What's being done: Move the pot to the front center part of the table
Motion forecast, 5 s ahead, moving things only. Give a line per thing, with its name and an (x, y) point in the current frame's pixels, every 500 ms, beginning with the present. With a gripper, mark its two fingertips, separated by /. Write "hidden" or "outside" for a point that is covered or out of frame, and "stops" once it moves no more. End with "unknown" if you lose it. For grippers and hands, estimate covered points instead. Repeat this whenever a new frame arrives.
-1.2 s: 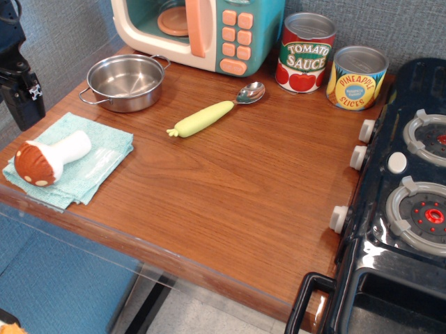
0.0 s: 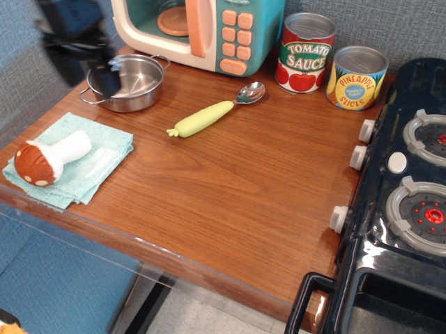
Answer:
small steel pot: (125, 83) (127, 85) (128, 87) (130, 83) (132, 54) (168, 113) (170, 148) (158, 164) (146, 180) (156, 197) (157, 198)
black robot gripper: (110, 95)/(75, 83) (128, 102)/(102, 91) (146, 109)/(129, 99) (161, 108)/(151, 98) (166, 72)/(156, 64) (197, 144)/(188, 133) (194, 179)/(186, 166) (180, 192)/(172, 179) (167, 205)/(159, 192) (161, 197)/(138, 176) (145, 183)/(106, 152)

